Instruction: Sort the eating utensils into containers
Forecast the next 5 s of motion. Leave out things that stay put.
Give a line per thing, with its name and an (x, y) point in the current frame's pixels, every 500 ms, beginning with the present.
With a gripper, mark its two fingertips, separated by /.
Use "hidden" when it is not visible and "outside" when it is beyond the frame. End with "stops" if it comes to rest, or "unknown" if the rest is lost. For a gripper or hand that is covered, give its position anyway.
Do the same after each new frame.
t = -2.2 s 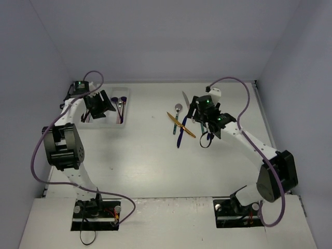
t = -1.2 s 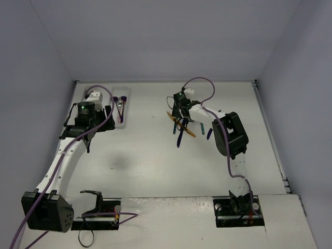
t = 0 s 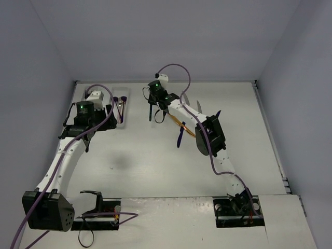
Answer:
teal-handled spoon: (151, 102) (156, 107) (164, 112) (167, 116) (167, 117) (162, 117) (131, 106) (117, 105) (117, 108) stops
robot's left gripper: (103, 123)/(116, 121) (131, 124)/(141, 125) (154, 128)/(163, 130) (160, 129)/(167, 129) (168, 129)/(170, 129) (165, 131)/(166, 131) (129, 115)/(130, 113) (122, 112)/(123, 111) (114, 117)/(120, 110) (100, 111)/(111, 106) (104, 128)/(117, 126)
robot's right gripper: (151, 99)/(153, 100) (154, 104)/(157, 104) (165, 108)/(167, 109) (166, 109)/(169, 109) (168, 109)/(170, 110) (164, 108)/(176, 112) (192, 106)/(205, 112) (196, 110)/(208, 115) (196, 110)/(209, 115) (194, 117)/(206, 119) (190, 128)/(201, 128)

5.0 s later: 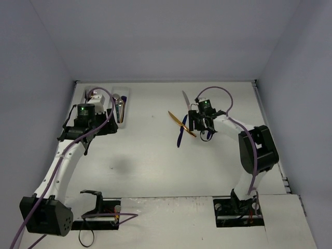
gold knife: (182, 125) (184, 124) (185, 124) (186, 126) (187, 129) (185, 127) (177, 119) (175, 113) (173, 111) (169, 114) (128, 105)
robot's left gripper: (103, 128)/(116, 127) (103, 128)/(116, 127) (103, 128)/(116, 127) (103, 128)/(116, 127) (103, 127)/(116, 126) (106, 128)/(119, 127) (138, 130)/(150, 131) (162, 133)/(173, 133) (174, 129)/(177, 129) (168, 130)/(169, 130) (120, 119)/(122, 118)
robot's right gripper: (190, 129)/(201, 129) (185, 131)/(192, 129) (189, 134)/(192, 133) (188, 136)/(193, 135) (187, 133)/(191, 133) (188, 133)/(190, 133) (179, 121)/(181, 121) (174, 115)/(176, 115) (172, 115)/(174, 115) (168, 114)/(178, 116) (190, 112)/(202, 116)

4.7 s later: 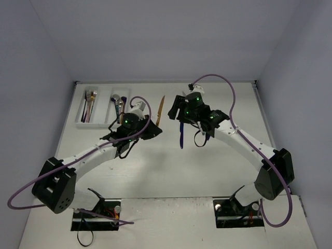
gold knife: (160, 115) (110, 100) (106, 103) (103, 106) stops
dark blue knife: (182, 131) (182, 131) (182, 131) (182, 131) (182, 131) (182, 131) (181, 131) (181, 131) (180, 130) (177, 120) (175, 118)
robot's left gripper: (159, 129)/(161, 129) (113, 115)/(115, 114) (103, 111)/(104, 110) (98, 115)/(106, 113) (87, 98)/(101, 95) (89, 124)/(106, 122) (92, 128)/(109, 126) (96, 127)/(113, 126) (127, 132)/(142, 133) (151, 137)/(164, 137) (162, 132)/(174, 132)
robot's right gripper: (170, 113)/(181, 116) (191, 114)/(203, 118) (192, 116)/(203, 119) (193, 118)/(204, 120) (188, 124)/(199, 126) (180, 132)/(189, 132) (180, 132)/(187, 132) (181, 132)/(183, 132) (180, 132)/(182, 132) (177, 121)/(179, 121) (174, 118)/(176, 118)

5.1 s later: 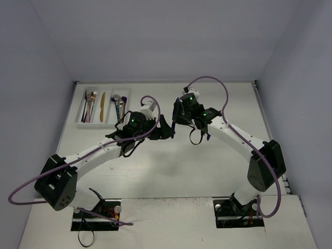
dark blue knife: (174, 118) (173, 116) (172, 117) (135, 108) (103, 100) (104, 103) (105, 105) stops
robot's left gripper: (163, 132)/(175, 131) (173, 131)/(176, 131) (171, 131)/(173, 131) (128, 121)/(130, 120) (107, 110)/(108, 109) (107, 113)/(108, 112) (97, 117)/(105, 112) (89, 102)/(101, 98) (111, 127)/(124, 128) (108, 125)/(122, 126) (123, 124)/(135, 125)
robot's right gripper: (173, 118)/(176, 119) (172, 117)/(174, 118) (170, 115)/(177, 117) (198, 113)/(208, 117) (203, 117)/(213, 121) (208, 119)/(218, 123) (212, 120)/(223, 125) (212, 124)/(221, 128) (211, 124)/(219, 127) (212, 126)/(215, 127) (210, 127)/(212, 128)

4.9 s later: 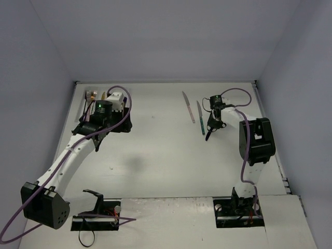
dark blue knife: (212, 126) (195, 119) (184, 114) (181, 115) (160, 112) (123, 104) (104, 102) (104, 106) hidden hidden (104, 106)
robot's left gripper: (118, 124)/(131, 125) (155, 130)/(167, 131) (175, 132)/(184, 133) (179, 131)/(181, 131) (169, 132)/(171, 132) (116, 114)/(118, 113) (107, 114)/(109, 113) (97, 116)/(105, 112) (101, 107)/(115, 105) (110, 132)/(126, 133) (119, 138)/(135, 139)
robot's right gripper: (211, 127)/(214, 128) (195, 118)/(197, 119) (182, 115)/(184, 116) (179, 117)/(181, 118) (176, 114)/(186, 117) (200, 114)/(211, 118) (199, 117)/(210, 120) (200, 120)/(211, 123) (200, 122)/(209, 123) (199, 121)/(205, 122) (199, 118)/(201, 118)

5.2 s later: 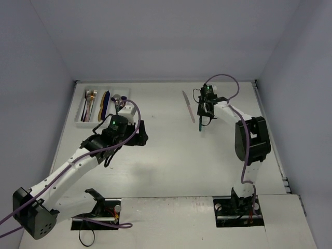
teal-handled knife: (201, 113) (186, 107) (183, 106) (181, 106) (150, 103) (109, 99) (101, 104) (101, 107) stops
robot's left gripper: (131, 136)/(147, 137) (165, 127)/(178, 127) (176, 126)/(187, 127) (179, 125)/(181, 125) (141, 120)/(143, 119) (102, 110)/(105, 110) (100, 116)/(104, 115) (88, 107)/(100, 104) (87, 115)/(104, 112) (96, 130)/(114, 130) (99, 132)/(117, 131)
robot's right gripper: (200, 115)/(202, 115) (185, 107)/(188, 108) (181, 110)/(183, 111) (178, 110)/(182, 111) (188, 104)/(202, 110) (195, 110)/(210, 114) (196, 116)/(211, 120) (192, 116)/(206, 118) (188, 110)/(199, 110) (185, 113)/(192, 112) (184, 108)/(187, 108)

